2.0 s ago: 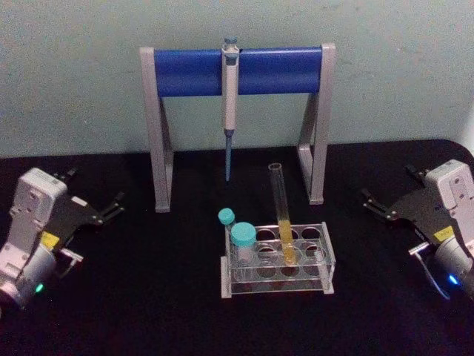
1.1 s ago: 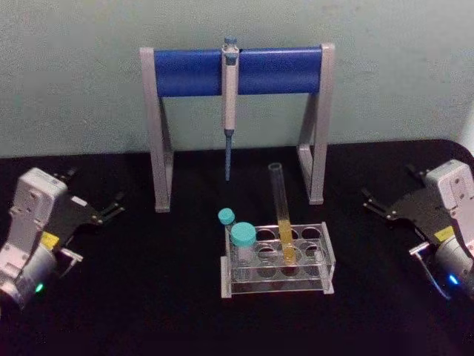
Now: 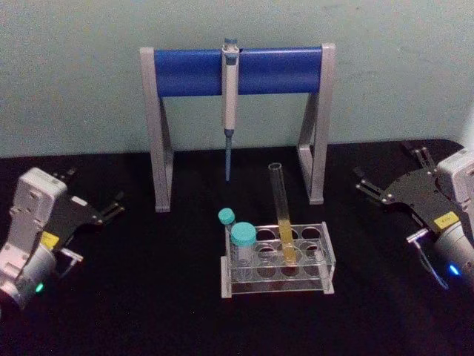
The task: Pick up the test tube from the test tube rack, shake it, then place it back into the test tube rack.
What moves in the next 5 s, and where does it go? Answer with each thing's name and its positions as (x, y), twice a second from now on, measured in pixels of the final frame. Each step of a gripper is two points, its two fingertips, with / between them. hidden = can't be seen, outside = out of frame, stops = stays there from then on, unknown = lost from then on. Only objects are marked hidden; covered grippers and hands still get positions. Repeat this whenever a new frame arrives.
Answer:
robot's right gripper: (359, 169)/(404, 143) (325, 185)/(367, 152) (288, 199)/(325, 165) (275, 191)/(309, 161) (268, 191)/(301, 165) (262, 200)/(294, 172) (261, 199)/(293, 172) (261, 199)/(293, 171) (266, 193)/(286, 176) (274, 188)/(282, 181) (274, 188)/(282, 181)

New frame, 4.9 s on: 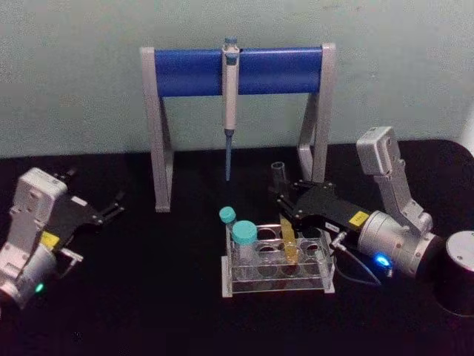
glass test tube with yellow liquid: (285, 216) (284, 205) (291, 168) (296, 175) (301, 181) (307, 188) (302, 181) (297, 174) (299, 174) (323, 192) (331, 171)
robot's right gripper: (274, 188)/(282, 181) (275, 176)/(283, 169) (287, 140)/(296, 132) (293, 133)/(302, 126) (285, 144)/(294, 135) (302, 163)/(310, 154) (322, 142)/(331, 134) (293, 128)/(302, 121) (294, 146)/(301, 139) (322, 166)/(329, 157) (322, 144)/(331, 135)

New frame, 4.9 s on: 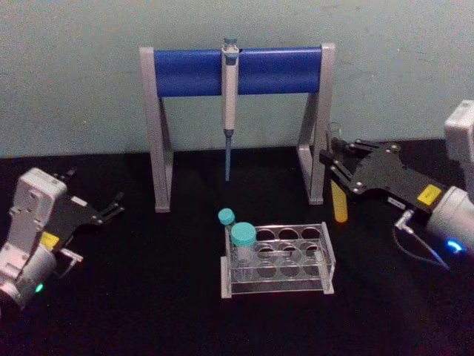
glass test tube with yellow liquid: (337, 173) (308, 166) (296, 174) (317, 187) (327, 176) (299, 171) (298, 181) (315, 176) (309, 169) (295, 179) (289, 192)
robot's right gripper: (326, 150)/(335, 141) (299, 130)/(308, 122) (279, 149)/(286, 141) (316, 170)/(322, 160) (326, 143)/(335, 135) (295, 137)/(303, 130) (285, 157)/(292, 148) (318, 150)/(326, 141) (304, 142)/(312, 134) (289, 152)/(297, 144) (283, 166)/(290, 159)

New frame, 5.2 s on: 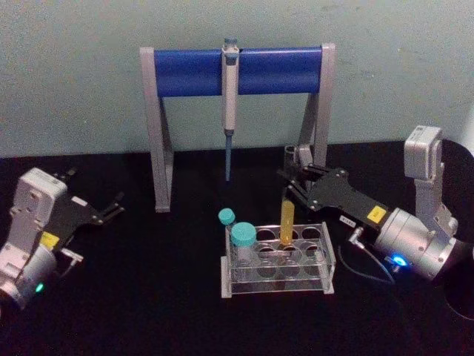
glass test tube with yellow liquid: (288, 197) (287, 204) (285, 210) (284, 214) stops
robot's right gripper: (282, 171)/(290, 163) (281, 177)/(288, 170) (278, 182)/(285, 175) (275, 187)/(282, 180) (274, 189)/(281, 182) (274, 189)/(281, 182) (274, 189)/(282, 181) (267, 195)/(286, 175) (263, 200)/(292, 171) (268, 180)/(300, 150) (315, 137)/(358, 117)

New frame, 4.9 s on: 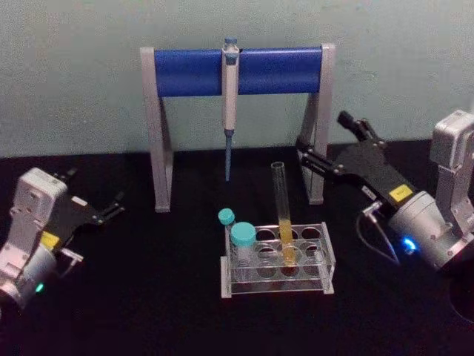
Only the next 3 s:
robot's right gripper: (305, 136)/(347, 114) (338, 168)/(380, 153) (338, 185)/(379, 170) stops

